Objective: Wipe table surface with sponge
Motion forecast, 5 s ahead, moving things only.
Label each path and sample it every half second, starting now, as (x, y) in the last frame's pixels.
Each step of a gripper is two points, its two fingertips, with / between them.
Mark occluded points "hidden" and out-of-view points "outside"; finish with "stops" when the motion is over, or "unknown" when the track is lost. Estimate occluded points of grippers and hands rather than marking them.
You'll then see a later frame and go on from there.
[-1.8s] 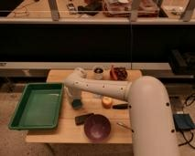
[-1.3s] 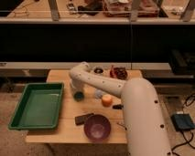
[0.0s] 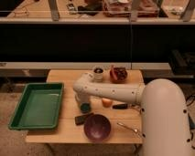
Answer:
green sponge: (85, 108) (78, 106) (76, 100) (80, 96) (87, 97) (88, 104) (83, 107) (74, 103) (79, 100) (87, 98) (93, 98)
robot's right gripper: (83, 104)/(80, 105) (75, 103)/(72, 104) (72, 96)/(70, 98) (78, 93)/(75, 93) (87, 92)/(84, 93) (86, 101)/(83, 102) (79, 105)/(76, 106) (70, 101)/(67, 102) (75, 92)/(72, 93) (82, 89)/(79, 90) (92, 94)/(89, 95)

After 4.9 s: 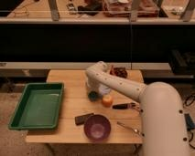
green sponge: (93, 96) (93, 104) (83, 106) (79, 102) (84, 95) (92, 96) (94, 102) (85, 107) (76, 103) (73, 97) (80, 92)
robot's right gripper: (91, 93)/(88, 93) (91, 100)/(88, 101) (79, 104)/(76, 105) (76, 98)/(73, 100) (80, 91)/(77, 92) (92, 91)/(89, 92) (90, 99)/(87, 99) (84, 104)/(81, 105) (71, 101)/(68, 103) (69, 94)/(66, 95) (79, 89)/(76, 90)

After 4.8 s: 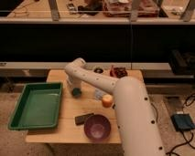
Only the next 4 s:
green sponge: (76, 93) (86, 92) (89, 100) (84, 107) (77, 104) (79, 94) (91, 94) (87, 100) (79, 107)
robot's right gripper: (74, 90)/(71, 91) (85, 88)/(82, 89) (87, 96)/(84, 96) (81, 104)/(78, 105) (72, 102)/(69, 103) (76, 91)/(73, 92) (89, 90)/(86, 91) (92, 99)/(89, 100) (79, 106)/(76, 107)

